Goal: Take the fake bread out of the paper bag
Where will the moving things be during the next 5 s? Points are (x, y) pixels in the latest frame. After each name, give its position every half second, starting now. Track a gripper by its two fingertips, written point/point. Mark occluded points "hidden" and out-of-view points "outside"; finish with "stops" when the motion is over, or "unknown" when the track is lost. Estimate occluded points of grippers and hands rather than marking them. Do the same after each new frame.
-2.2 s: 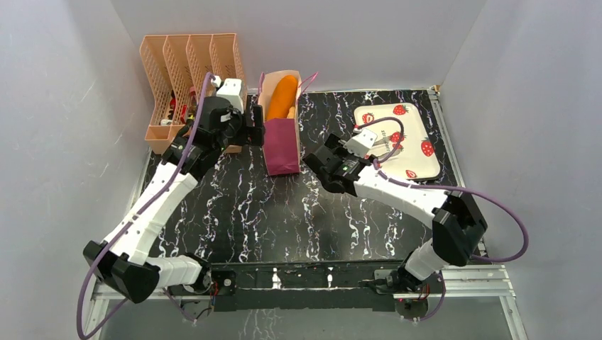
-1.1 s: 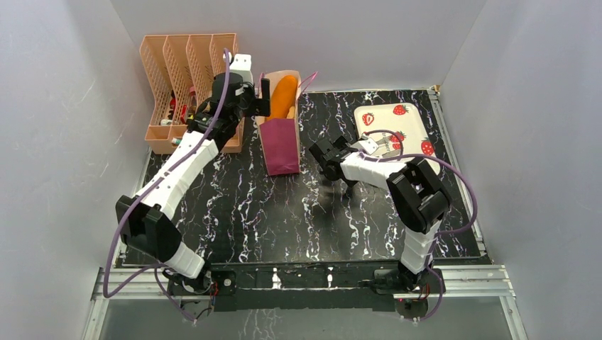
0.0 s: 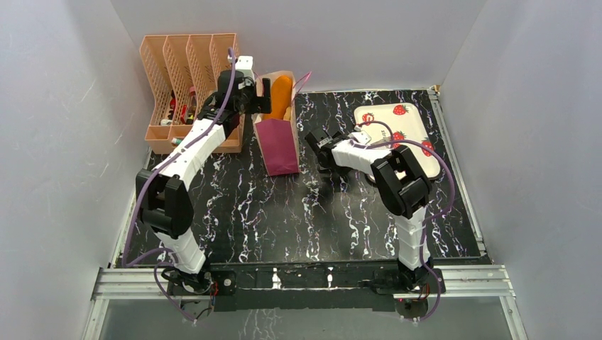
magenta and tan paper bag: (277, 124) (279, 123) (280, 123) (277, 122) (284, 123) (300, 128) (313, 138) (316, 148) (309, 143) (298, 137) (286, 133)
long orange bread loaf: (279, 100) (281, 99) (282, 98) (281, 98) (290, 102) (309, 110) (325, 122) (329, 136) (321, 130) (308, 121) (295, 114)
small yellow bread piece: (288, 115) (290, 113) (293, 112) (290, 113) (295, 119) hidden hidden (319, 150) (313, 147) (305, 141) (298, 133)
metal tongs: (365, 146) (365, 146) (365, 151) (363, 160) (362, 166) (365, 170) (372, 173) (381, 175) (381, 169) (374, 162) (367, 156)
robot's left gripper: (242, 99)/(268, 101) (243, 95)/(269, 96) (245, 93)/(270, 94) (256, 91)/(258, 91) (263, 92)/(263, 92) (307, 105)/(307, 105) (314, 128)/(314, 128) (312, 137)/(312, 137) (301, 113)/(303, 113) (260, 99)/(274, 99) (248, 97)/(275, 98)
robot's right gripper: (334, 154)/(345, 166) (340, 160)/(344, 165) (344, 167)/(348, 171) (348, 177)/(352, 181) (348, 178)/(353, 181) (356, 183)/(361, 186) (364, 187)/(369, 191) (374, 187)/(379, 191) (372, 178)/(377, 182) (363, 172)/(369, 175) (358, 170)/(364, 173)

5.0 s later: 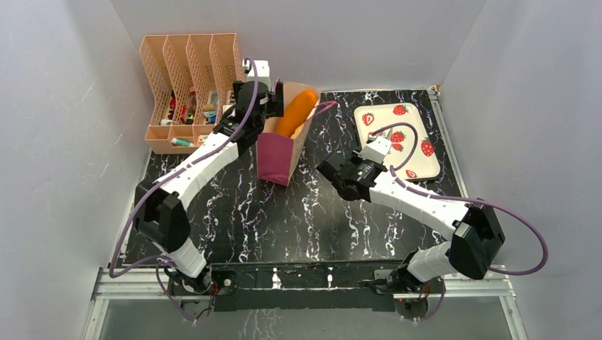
magenta and tan paper bag: (286, 132) (290, 135) (284, 141) (310, 116) (306, 119) stops
long orange bread loaf: (294, 114) (293, 111) (286, 113) (310, 90) (304, 98) stops
small yellow bread piece: (297, 132) (298, 128) (289, 130) (315, 105) (315, 110) stops
metal tongs: (367, 156) (365, 154) (361, 153) (365, 151) (362, 153) (361, 153) (359, 158) (348, 177) (314, 218) (284, 230) (264, 215)
robot's left gripper: (250, 99)/(275, 99) (245, 96)/(273, 96) (251, 100)/(278, 102) (279, 77)/(304, 77) (255, 109)/(280, 107) (264, 96)/(289, 96) (264, 95)/(289, 95) (251, 120)/(279, 122) (244, 164)/(272, 163) (221, 171)/(249, 164) (218, 192)/(242, 180)
robot's right gripper: (359, 170)/(364, 173) (355, 169)/(361, 172) (349, 168)/(355, 171) (353, 166)/(359, 169) (351, 168)/(357, 171) (351, 168)/(357, 171) (350, 169)/(356, 171) (338, 194)/(344, 196) (321, 250)/(328, 250) (286, 260)/(292, 257) (269, 224)/(274, 222)

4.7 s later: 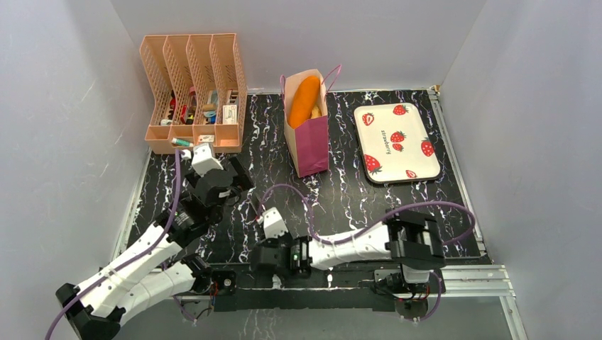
metal tongs: (264, 223) (264, 207) (266, 205) (269, 208) (269, 210) (268, 209) (268, 212) (263, 214) (265, 211) (270, 207) (270, 207)
robot's left gripper: (218, 179)/(245, 170) (219, 195)/(242, 181) (223, 192)/(243, 176) (229, 190)/(244, 178) (234, 192)/(248, 181) (246, 184)/(246, 184) (237, 188)/(237, 188) (222, 191)/(222, 190) (223, 193)/(223, 193) (227, 187)/(242, 174) (221, 176)/(241, 160)
robot's right gripper: (277, 249)/(282, 246) (267, 221)/(272, 219) (261, 220)/(279, 212) (267, 201)/(278, 197) (270, 196)/(277, 194) (269, 191)/(269, 191) (271, 191)/(271, 191) (273, 189)/(273, 189) (274, 189)/(274, 189) (283, 185)/(283, 185) (279, 186)/(290, 184)

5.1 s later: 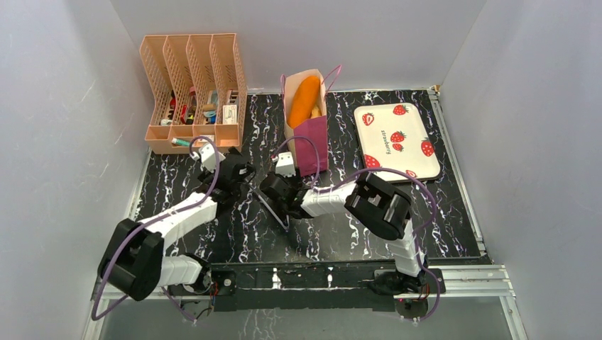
metal tongs: (270, 207) (269, 202) (269, 203) (268, 203) (266, 202) (262, 197) (259, 191) (256, 182) (241, 169) (229, 148) (224, 99)
robot's left gripper: (222, 179)/(242, 162) (221, 176)/(241, 161) (222, 175)/(242, 160) (220, 177)/(240, 162) (219, 177)/(238, 162) (218, 178)/(238, 162) (216, 182)/(235, 165) (214, 180)/(230, 162) (207, 177)/(221, 158) (188, 179)/(197, 157) (187, 168)/(202, 145)
robot's right gripper: (279, 185)/(291, 183) (279, 193)/(294, 189) (272, 202)/(289, 194) (266, 203)/(283, 194) (260, 209)/(281, 196) (257, 209)/(277, 197) (256, 202)/(269, 195) (262, 206)/(273, 199) (250, 198)/(261, 190) (228, 166)/(239, 159) (222, 134)/(234, 127)

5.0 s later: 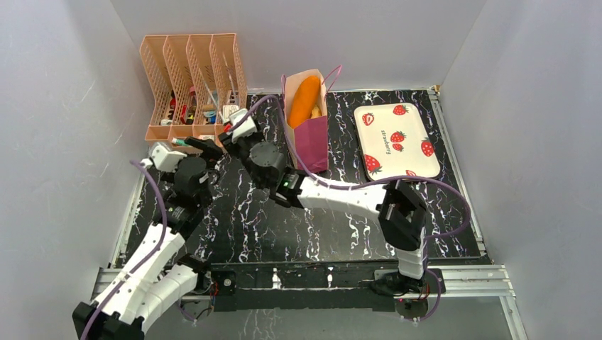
magenta and tan paper bag: (307, 122) (307, 122) (307, 122) (307, 122) (307, 122) (307, 122) (307, 122) (305, 123) (302, 122) (293, 104) (293, 106)
long orange bread loaf: (303, 101) hidden (303, 101) (303, 101) (303, 101) (303, 101) (303, 101) (301, 101) (304, 101) (299, 89) (306, 98)
small yellow bread piece: (315, 113) hidden (315, 113) (315, 113) (315, 113) (315, 113) (315, 113) (314, 113) (314, 115) (301, 107) hidden
metal tongs: (224, 97) (283, 47) (336, 41) (358, 42) (358, 49) (357, 57) (357, 61) (357, 64) (358, 66) (364, 73) (368, 92)
robot's left gripper: (191, 162)/(208, 141) (221, 119)/(244, 105) (251, 111)/(274, 104) (273, 113)/(299, 113) (273, 106)/(300, 104) (270, 106)/(297, 104) (273, 101)/(288, 100) (277, 98)/(281, 98) (282, 101)/(282, 101) (276, 85)/(276, 85) (276, 66)/(276, 66)
robot's right gripper: (227, 124)/(239, 118) (277, 73)/(292, 70) (325, 64)/(340, 64) (340, 70)/(354, 72) (343, 77)/(357, 79) (341, 85)/(355, 86) (341, 89)/(354, 91) (341, 92)/(354, 94) (343, 93)/(356, 95) (345, 94)/(358, 96) (354, 106)/(367, 107)

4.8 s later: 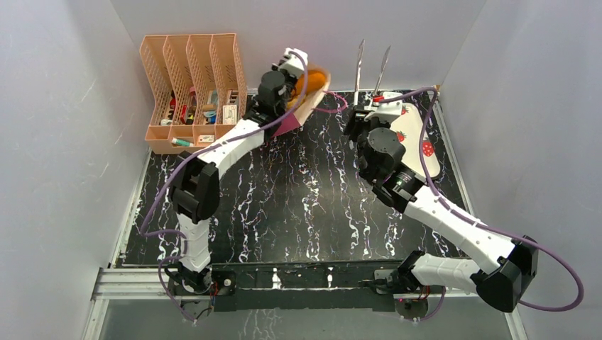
magenta and tan paper bag: (296, 101) (287, 114) (286, 121) (286, 125) (287, 127) (286, 130) stops
long orange bread loaf: (305, 87) (308, 116) (308, 124) (308, 128) (309, 131) stops
metal tongs: (369, 81) (366, 111) (356, 151) (343, 172) (332, 178) (327, 178) (325, 177) (328, 171) (328, 170) (328, 168) (328, 165)
robot's left gripper: (284, 69)/(284, 69) (299, 103)/(299, 103) (294, 102)/(294, 102) (295, 107)/(295, 107) (298, 110)/(298, 110) (301, 113)/(301, 113) (304, 115)/(304, 115) stops
robot's right gripper: (355, 108)/(368, 109) (355, 138)/(367, 138) (343, 170)/(354, 168) (337, 189)/(348, 187) (330, 192)/(341, 189) (323, 190)/(334, 188) (321, 188)/(332, 185) (324, 182)/(335, 180) stops

